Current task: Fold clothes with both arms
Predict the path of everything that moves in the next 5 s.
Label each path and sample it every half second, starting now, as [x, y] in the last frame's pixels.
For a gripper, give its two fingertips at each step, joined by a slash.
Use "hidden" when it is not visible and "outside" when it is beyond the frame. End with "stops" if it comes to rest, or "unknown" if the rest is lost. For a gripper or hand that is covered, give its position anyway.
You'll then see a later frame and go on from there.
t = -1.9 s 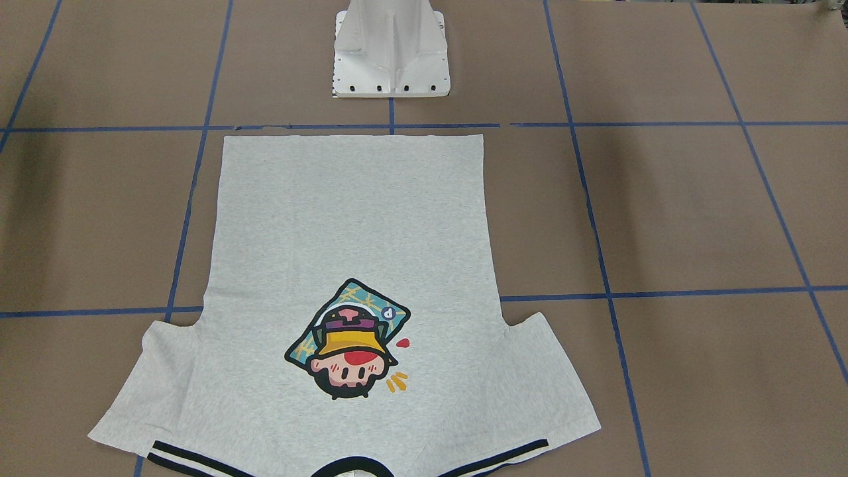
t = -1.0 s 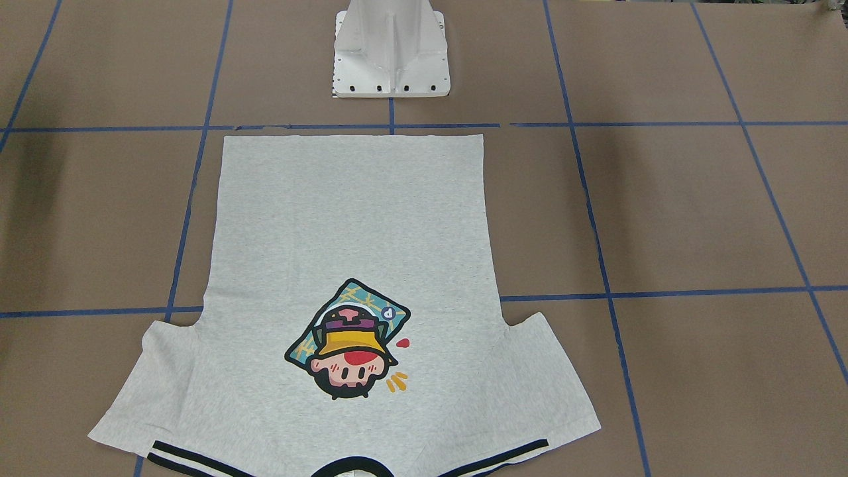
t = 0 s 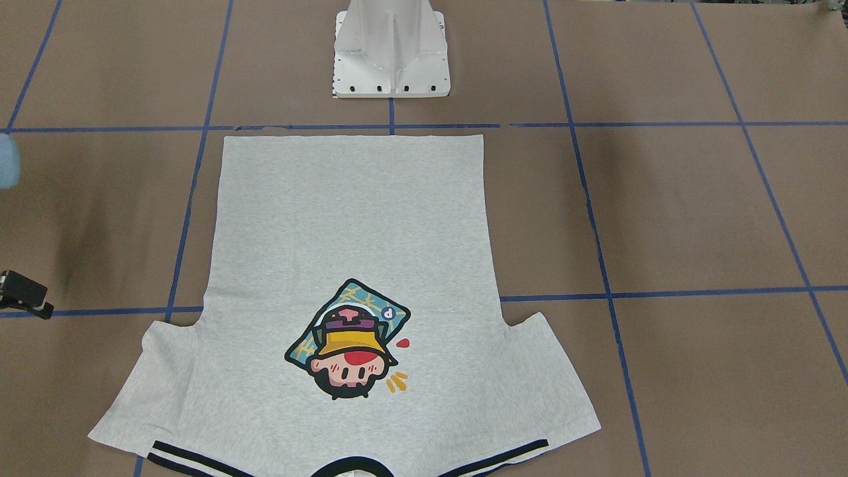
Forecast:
robot's right gripper: [49, 314]/outside [102, 374]/[43, 379] [115, 397]/[60, 397] [112, 426]/[59, 422] [122, 431]/[73, 423] [117, 429]/[80, 422] [96, 434]/[92, 433] [87, 438]/[87, 438] [150, 397]/[150, 397] [244, 391]/[244, 391] [302, 402]/[302, 402]

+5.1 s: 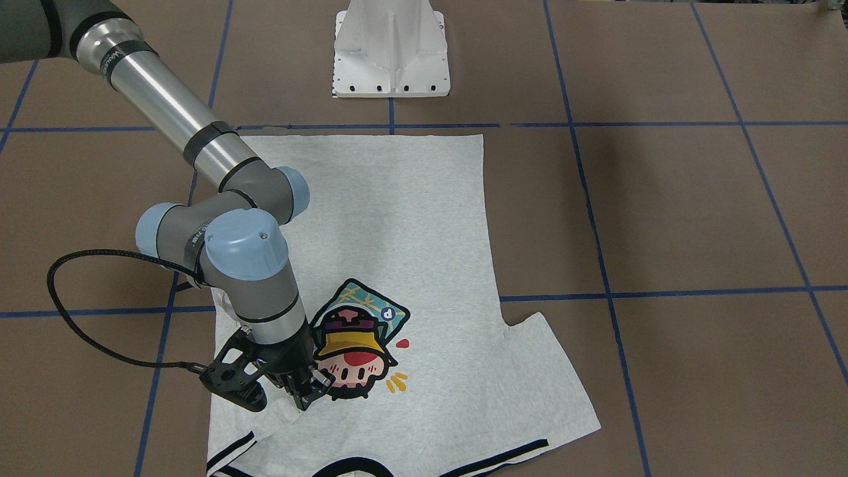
robot's left gripper: outside outside outside outside/[827, 251] [803, 309]/[754, 305] [697, 341]/[653, 343] [623, 374]/[586, 382] [592, 395]/[561, 405] [598, 404]/[570, 415] [592, 402]/[565, 412] [579, 407]/[571, 410]
robot's right gripper: [305, 405]/[305, 405] [305, 410]/[305, 410] [308, 417]/[292, 408] [314, 399]/[271, 376] [256, 353]/[211, 335] [204, 322]/[160, 308] [189, 317]/[146, 303] [184, 319]/[142, 304] stops

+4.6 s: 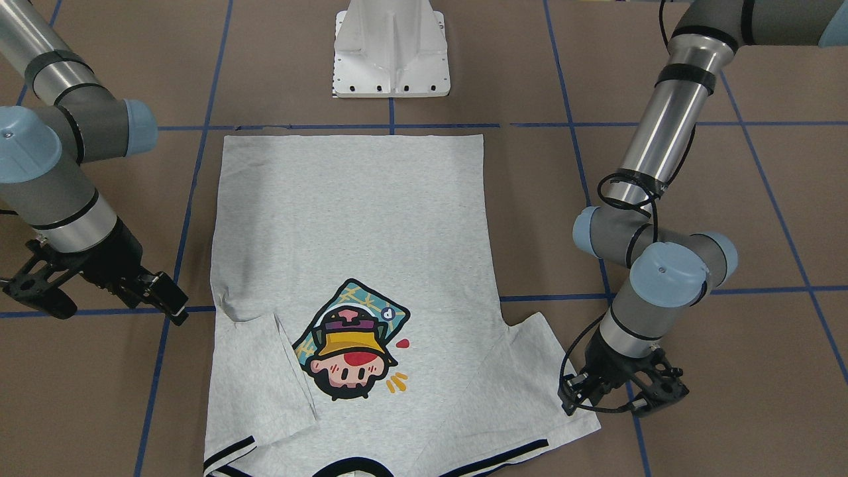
robot's left gripper: [591, 403]/[565, 412] [575, 408]/[572, 410] [542, 404]/[541, 405] [476, 390]/[476, 390] [458, 400]/[457, 400] [444, 408]/[444, 408] [433, 405]/[432, 405] [418, 405]/[417, 406] [417, 394]/[390, 405] [392, 379]/[357, 392] [399, 336]/[363, 346]
robot's right gripper: [182, 321]/[140, 306] [181, 321]/[139, 306] [181, 323]/[138, 307] [178, 325]/[136, 309] [174, 329]/[132, 313] [176, 330]/[134, 313] [178, 330]/[136, 313] [179, 329]/[136, 313] [179, 329]/[136, 312] [176, 328]/[134, 311] [162, 298]/[120, 283]

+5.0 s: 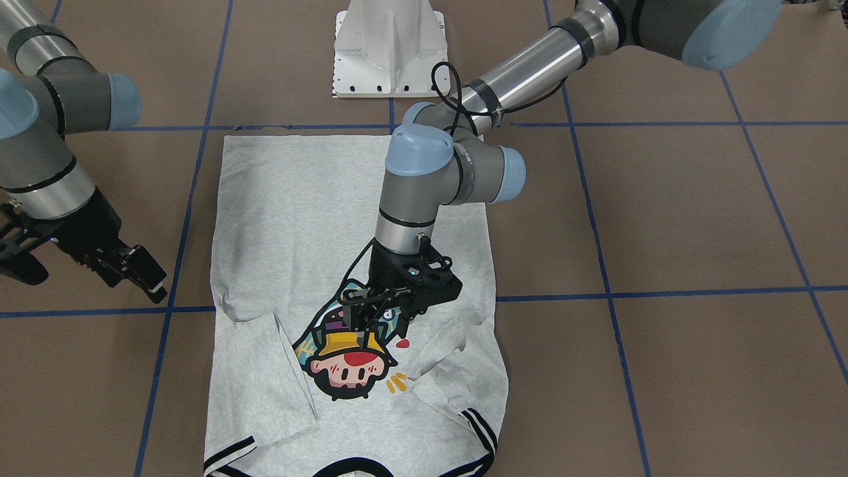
robot's left gripper: [399, 338]/[363, 347] [432, 281]/[396, 283] [471, 229]/[436, 224] [484, 225]/[448, 220] [486, 228]/[451, 224] [488, 234]/[453, 231] [490, 236]/[455, 234] [493, 238]/[457, 236] [496, 239]/[460, 237] [486, 226]/[452, 227] [490, 174]/[461, 177]
robot's right gripper: [162, 299]/[121, 284] [189, 245]/[153, 231] [229, 190]/[198, 176] [248, 147]/[221, 133] [231, 148]/[208, 132] [235, 149]/[213, 132] [239, 146]/[217, 130] [242, 147]/[225, 134] [237, 141]/[235, 139] [240, 133]/[240, 133] [241, 132]/[241, 132]

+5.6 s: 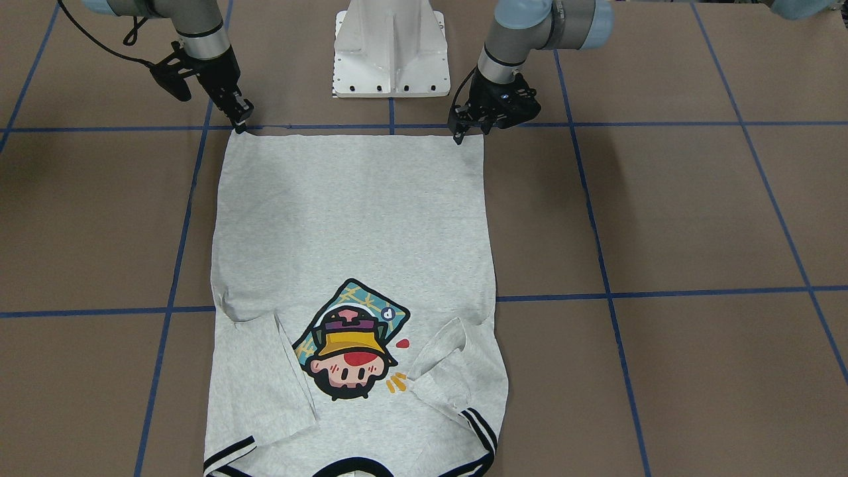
grey cartoon-print T-shirt: [354, 317] [354, 317] [354, 317] [355, 316] [356, 315] [365, 305] [383, 285] [391, 274] [392, 270] [391, 271] [392, 292]
robot's left gripper: [482, 135]/[457, 144] [481, 132]/[457, 141] [482, 135]/[461, 143] [485, 136]/[465, 144] [474, 140]/[473, 140] [488, 123]/[487, 124] [498, 100]/[497, 100] [493, 88]/[492, 89] [492, 84]/[491, 84] [487, 89]/[486, 90] [508, 149]/[507, 149]
robot's right gripper: [241, 133]/[241, 132] [241, 133]/[241, 133] [242, 133]/[241, 133] [242, 133]/[242, 133] [242, 133]/[242, 133] [257, 129]/[257, 129] [276, 113]/[276, 113] [281, 90]/[281, 90] [282, 77]/[282, 77] [277, 99]/[276, 99] [262, 144]/[262, 144]

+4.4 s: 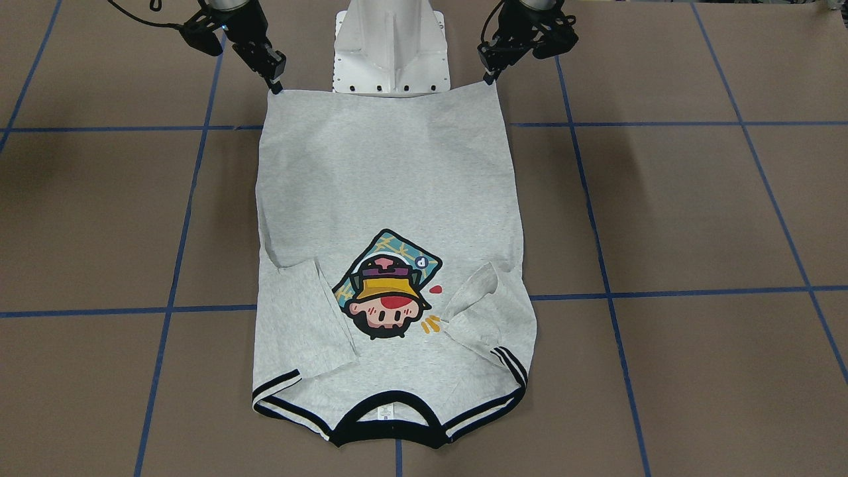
grey cartoon-print T-shirt: [391, 268] [391, 289] [392, 309] [394, 320] [396, 326] stops
robot's left gripper: [488, 85]/[487, 86] [503, 135]/[502, 135] [537, 217]/[536, 218] [549, 281]/[548, 282] [543, 337]/[542, 337] [551, 363]/[550, 364] [557, 365]/[554, 367] [562, 364]/[552, 369] [567, 363]/[553, 368] [575, 363]/[559, 368] [592, 346]/[572, 352]
robot's right gripper: [278, 93]/[278, 93] [266, 135]/[266, 135] [245, 199]/[245, 198] [235, 264]/[235, 264] [252, 326]/[252, 326] [249, 352]/[249, 352] [243, 356]/[243, 356] [235, 364]/[234, 364] [231, 397]/[211, 381] [257, 371]/[231, 349] [284, 287]/[261, 267]

